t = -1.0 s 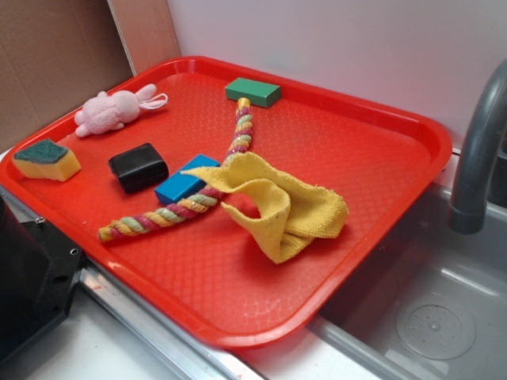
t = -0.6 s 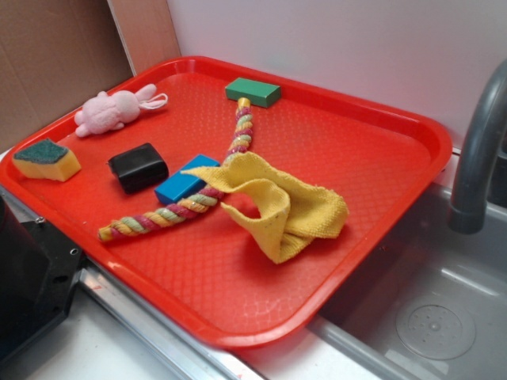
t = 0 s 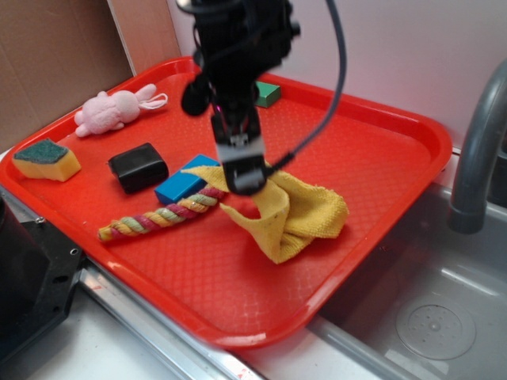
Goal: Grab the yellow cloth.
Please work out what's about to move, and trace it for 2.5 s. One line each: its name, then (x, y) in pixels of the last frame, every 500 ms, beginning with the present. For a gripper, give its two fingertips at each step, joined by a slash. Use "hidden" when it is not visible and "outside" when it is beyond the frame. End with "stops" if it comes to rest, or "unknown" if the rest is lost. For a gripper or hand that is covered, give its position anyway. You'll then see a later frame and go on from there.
yellow cloth: (277, 204) (279, 202) (277, 182) (276, 163) (215, 116) (143, 42)
multicolored twisted rope: (206, 197) (206, 197) (207, 197) (207, 196) (194, 198) (193, 198)
blue block: (188, 180) (188, 180) (188, 180) (188, 180) (175, 182) (174, 182)
robot's right gripper: (234, 122)/(250, 175) (276, 189)/(269, 245) (309, 211)/(307, 262) (284, 172)/(290, 194) (218, 131)/(226, 141) (123, 43)/(136, 47)

